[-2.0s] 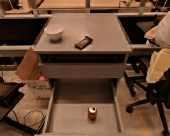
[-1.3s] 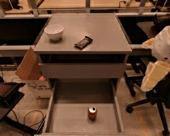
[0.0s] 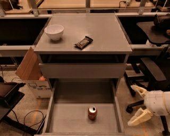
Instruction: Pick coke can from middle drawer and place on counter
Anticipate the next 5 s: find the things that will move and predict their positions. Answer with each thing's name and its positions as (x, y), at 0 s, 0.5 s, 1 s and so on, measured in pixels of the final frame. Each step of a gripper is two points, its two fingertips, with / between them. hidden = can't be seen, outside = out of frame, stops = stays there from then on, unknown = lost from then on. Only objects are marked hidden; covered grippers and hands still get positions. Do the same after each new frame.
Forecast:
red coke can: (92, 113) (92, 113) (92, 113) (92, 113) (92, 113) (92, 113) (92, 112) (91, 111) (88, 113) (90, 100) (93, 75)
white gripper with yellow fingers: (131, 86)/(129, 124) (127, 86)/(124, 122) (112, 88)/(108, 121) (99, 92)/(96, 122) (92, 97)/(90, 125) (90, 98)/(89, 123) (89, 100)/(88, 120) (88, 103)/(88, 116) (86, 105)/(84, 116) (87, 90)/(85, 102) (89, 65)/(86, 74)

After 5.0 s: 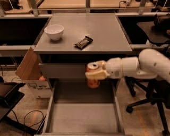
red coke can: (93, 75) (94, 47) (95, 26) (94, 27) (93, 22) (91, 16) (91, 14) (91, 17) (90, 20) (89, 22) (89, 22)
white gripper with yellow fingers: (89, 65)/(86, 74) (89, 37)/(86, 45) (90, 16)/(86, 20) (89, 17)/(86, 21) (88, 12)/(85, 15) (88, 6)/(84, 10) (89, 6)/(85, 8) (90, 10)/(85, 12) (90, 13)/(84, 15) (89, 15)/(83, 17) (89, 15)/(83, 17)

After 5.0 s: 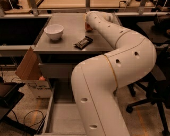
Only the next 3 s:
white gripper with yellow fingers: (89, 15)/(83, 17) (91, 15)/(82, 17) (96, 15)/(76, 19) (96, 14)/(76, 18) (99, 6)/(80, 10) outside outside

